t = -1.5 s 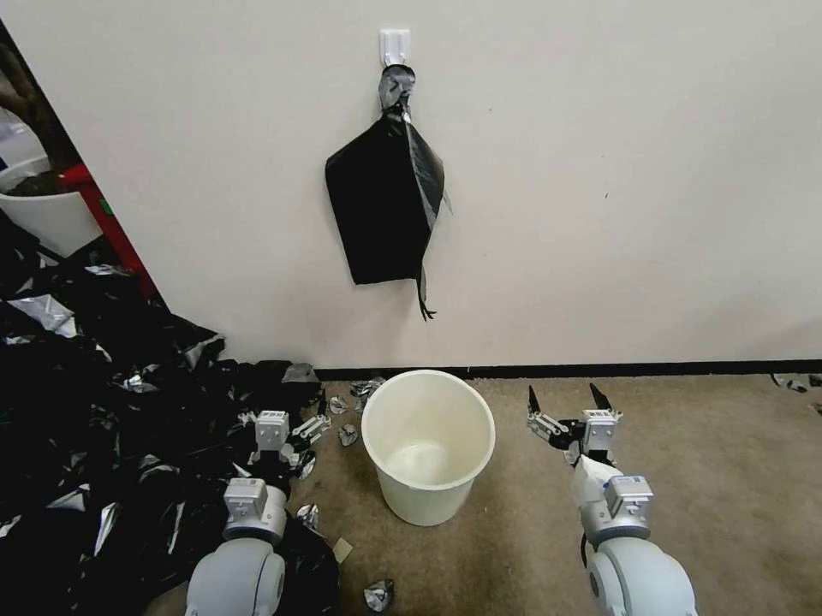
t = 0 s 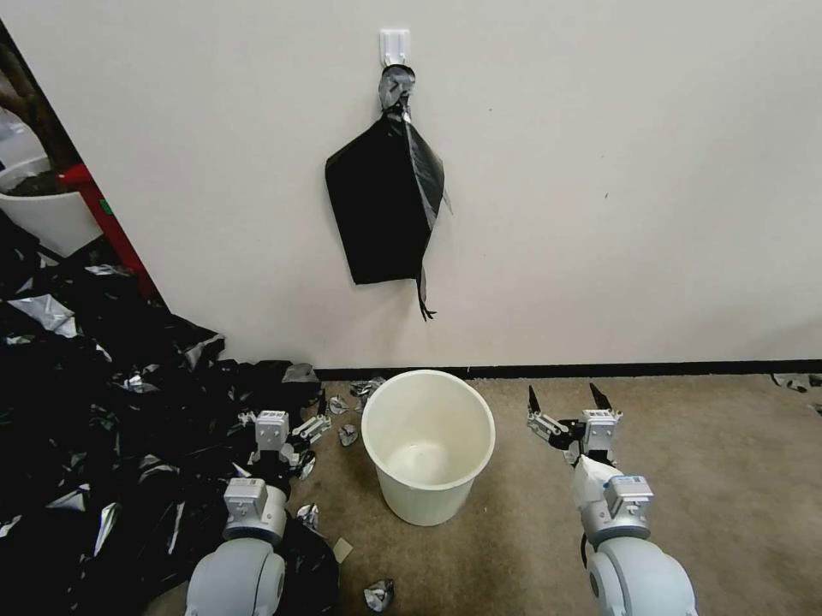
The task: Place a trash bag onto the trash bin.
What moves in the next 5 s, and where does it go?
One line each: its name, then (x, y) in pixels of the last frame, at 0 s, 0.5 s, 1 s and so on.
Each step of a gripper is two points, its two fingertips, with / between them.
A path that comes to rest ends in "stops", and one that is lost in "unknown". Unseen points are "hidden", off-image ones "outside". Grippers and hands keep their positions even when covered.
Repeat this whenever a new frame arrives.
black trash bag: (385, 192) (385, 192) (385, 192) (386, 192) (386, 192) (390, 192) (399, 192) stops
robot's left gripper: (267, 390)/(325, 392) (269, 392)/(325, 383) (268, 383)/(327, 379) (251, 401)/(311, 395) (237, 408)/(298, 401) stops
robot's right gripper: (590, 386)/(531, 388) (588, 373)/(528, 372) (572, 345)/(510, 352) (451, 227)/(394, 244) (385, 156)/(329, 152) (400, 129)/(346, 117) (412, 133)/(360, 122) (416, 134)/(368, 116) (417, 124)/(372, 99) (413, 118)/(367, 93) (407, 106)/(376, 89)

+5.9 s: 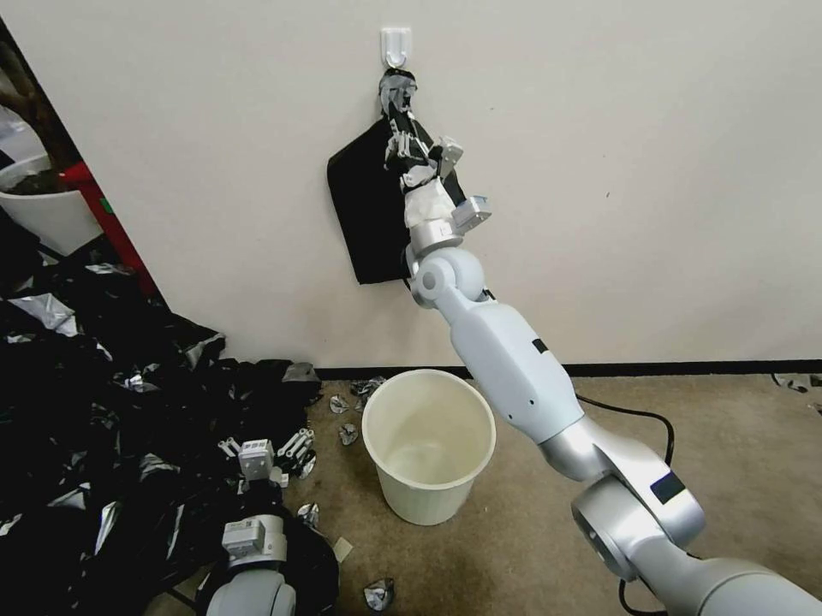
black trash bag: (394, 192) (391, 180) (390, 192) (384, 212) (391, 210) (396, 208) stops
robot's left gripper: (242, 410)/(303, 403) (242, 411)/(302, 403) (242, 412)/(302, 405) (241, 393)/(301, 386) (267, 265)/(331, 283) (308, 201)/(362, 244) (338, 218)/(384, 265) (358, 225)/(391, 256) (366, 223)/(376, 231) (368, 231)/(368, 231) (371, 232)/(371, 232)
robot's right gripper: (391, 102)/(391, 102) (370, 144)/(370, 144) (358, 239)/(358, 239) (352, 322)/(352, 322) (368, 312)/(368, 313) (369, 313)/(369, 313) (374, 308)/(374, 308) (379, 305)/(379, 305) (433, 314)/(415, 326) (456, 211)/(397, 244) (419, 175)/(357, 207)

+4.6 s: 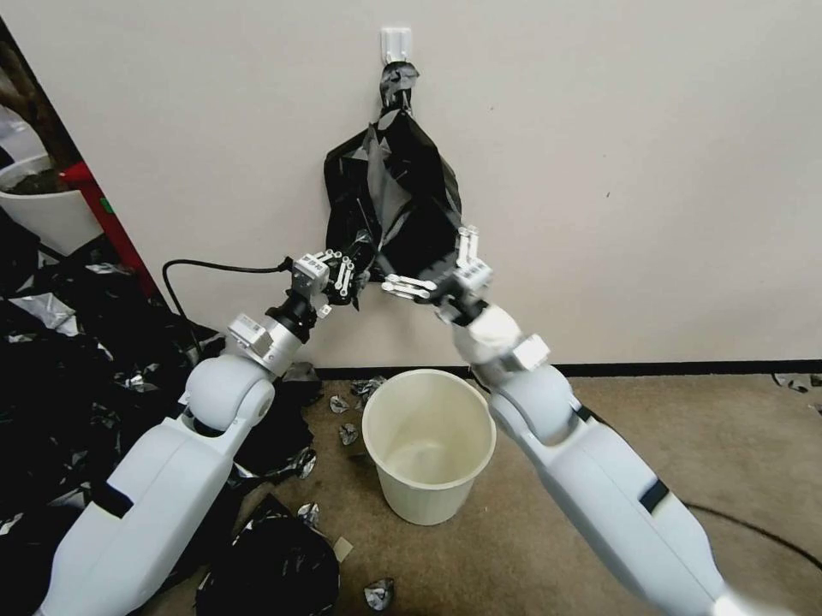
black trash bag: (396, 204) (394, 204) (392, 206) (390, 213) (389, 225) (395, 290) (411, 341) (422, 372) (430, 398) (430, 412) (427, 423)
robot's left gripper: (369, 232)/(369, 232) (370, 230)/(370, 230) (363, 226)/(364, 226) (339, 225)/(339, 225) (313, 250)/(313, 250) (316, 275)/(316, 275) (352, 303)/(352, 303) (371, 331)/(372, 331) (398, 394)/(398, 394) (381, 430)/(381, 430) (356, 451)/(356, 451)
robot's right gripper: (441, 204)/(379, 241) (423, 176)/(362, 207) (413, 172)/(383, 187) (428, 192)/(428, 192) (464, 261)/(464, 261) (479, 288)/(479, 288) (491, 305)/(491, 305) (488, 334)/(488, 334) (502, 383)/(501, 383) (510, 428)/(510, 427) (510, 451)/(510, 451)

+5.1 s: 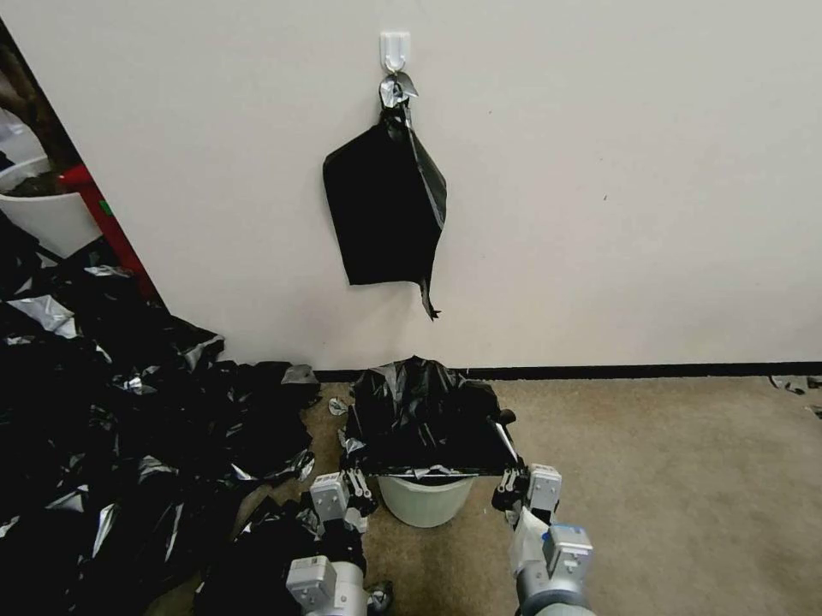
black trash bag: (426, 425) (420, 420) (420, 434) (428, 441) (431, 448) (429, 449) (423, 447) (419, 448) (422, 450) (427, 452) (430, 453)
robot's left gripper: (356, 451)/(356, 451) (367, 416)/(367, 416) (345, 448)/(345, 448) (345, 469)/(346, 469) (358, 466)/(358, 466) (344, 480)/(359, 483) (308, 459)/(355, 470) (296, 448)/(351, 458) (322, 468)/(369, 472) (343, 475)/(380, 505) (287, 419)/(320, 462)
robot's right gripper: (510, 449)/(510, 448) (490, 429)/(490, 429) (500, 473)/(500, 473) (500, 488)/(500, 488) (502, 486)/(501, 486) (504, 497)/(489, 497) (516, 489)/(467, 490) (517, 432)/(457, 433) (510, 436)/(451, 438) (509, 445)/(450, 447) (508, 369)/(450, 371)

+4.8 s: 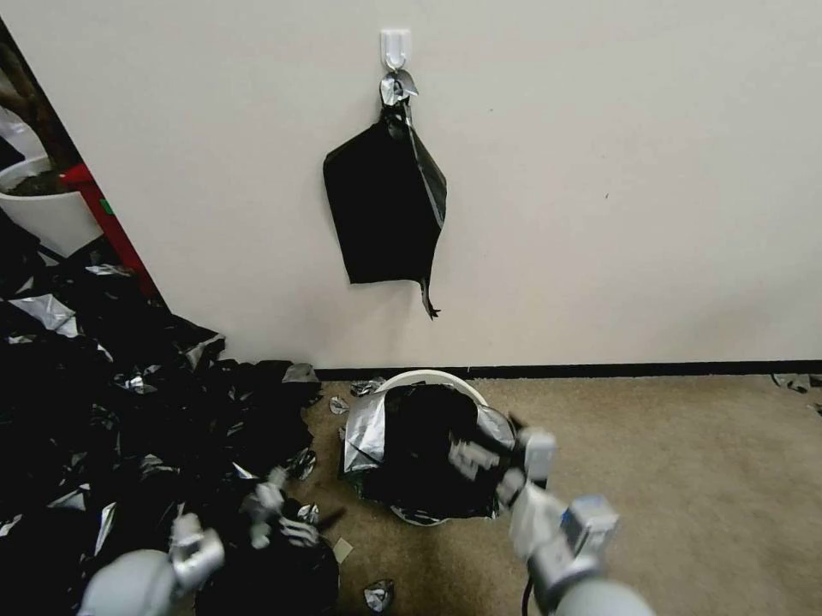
black trash bag: (430, 453) (430, 453) (430, 453) (430, 453) (407, 445) (426, 435) (434, 436) stops
white trash bin: (428, 445) (428, 445) (428, 445) (428, 445) (420, 441) (459, 447) (462, 448) stops
robot's left gripper: (324, 471)/(352, 517) (209, 326)/(267, 339) (159, 330)/(223, 321) (150, 338)/(215, 323) (141, 348)/(206, 330) (153, 349)/(216, 331) (157, 354)/(220, 336) (167, 353)/(229, 337) (193, 340)/(252, 327) (259, 343)/(310, 336) (371, 405)/(419, 404)
robot's right gripper: (508, 426)/(449, 428) (490, 339)/(445, 346) (481, 373)/(449, 393) (472, 382)/(453, 392) (465, 391)/(462, 392) (513, 437)/(510, 435) (524, 450)/(513, 442) (522, 394)/(485, 376) (501, 412)/(456, 403) (479, 417)/(463, 415) (471, 414)/(471, 414)

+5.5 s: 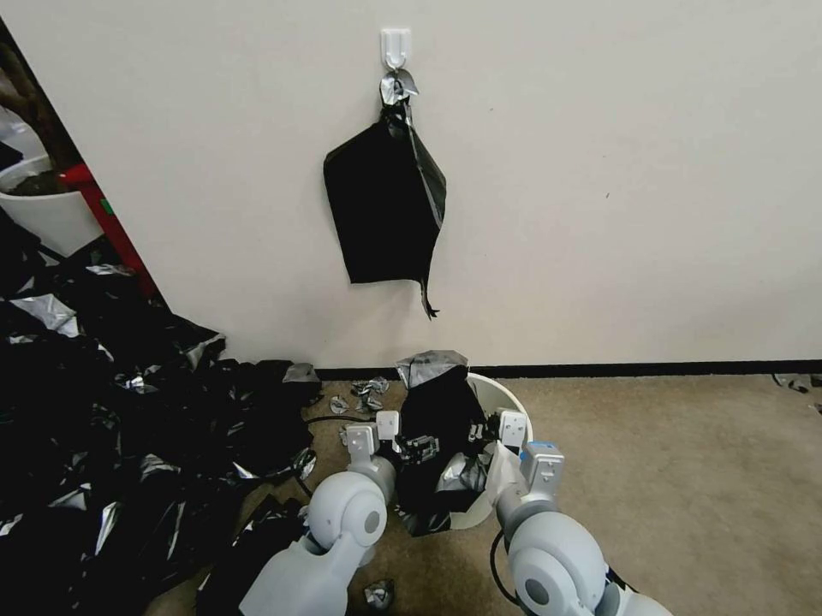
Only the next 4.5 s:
black trash bag: (439, 441) (439, 433) (441, 412) (437, 397) (426, 402) (421, 391) (415, 382) (412, 378) (410, 383) (410, 386)
white trash bin: (465, 449) (461, 450) (449, 440) (433, 416) (428, 398) (422, 389) (416, 382) stops
robot's left gripper: (391, 435)/(437, 433) (397, 440)/(417, 438) (391, 415)/(393, 415) (378, 375)/(379, 375) (376, 359)/(378, 359) (367, 359)/(369, 359) (357, 358)/(359, 358) (357, 357)/(359, 357) (358, 360)/(359, 359) (364, 361)/(365, 360)
robot's right gripper: (471, 412)/(471, 412) (475, 406)/(474, 406) (496, 375)/(496, 375) (509, 411)/(509, 411) (446, 483)/(446, 483) (486, 459)/(462, 460) (489, 464)/(433, 474) (466, 436)/(418, 453) (451, 439)/(433, 444) (398, 464)/(398, 464)

